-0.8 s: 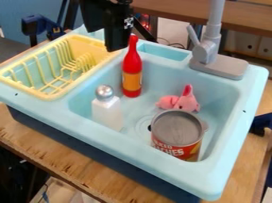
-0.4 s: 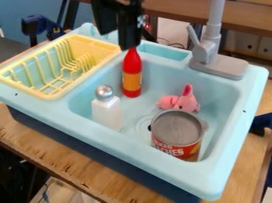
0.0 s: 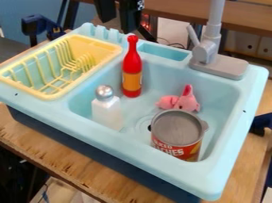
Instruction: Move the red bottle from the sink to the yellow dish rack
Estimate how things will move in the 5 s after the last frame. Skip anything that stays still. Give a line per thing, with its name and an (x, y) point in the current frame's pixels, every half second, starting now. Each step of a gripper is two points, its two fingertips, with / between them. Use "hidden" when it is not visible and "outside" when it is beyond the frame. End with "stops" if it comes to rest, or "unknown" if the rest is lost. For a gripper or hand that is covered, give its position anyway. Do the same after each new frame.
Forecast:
red bottle with orange label: (132, 70) (132, 70) (132, 70) (134, 72) (130, 60) (103, 22) (87, 20) (91, 33) (96, 43) (96, 47) (96, 47)
black robot gripper: (108, 20)/(131, 31) (113, 31)/(135, 40) (116, 41)/(135, 48) (123, 48)/(137, 53) (123, 37)/(133, 40) outside (76, 0)/(87, 2) (84, 10)/(94, 13) (90, 21)/(100, 24) (85, 21)/(102, 25) (77, 21)/(104, 29)

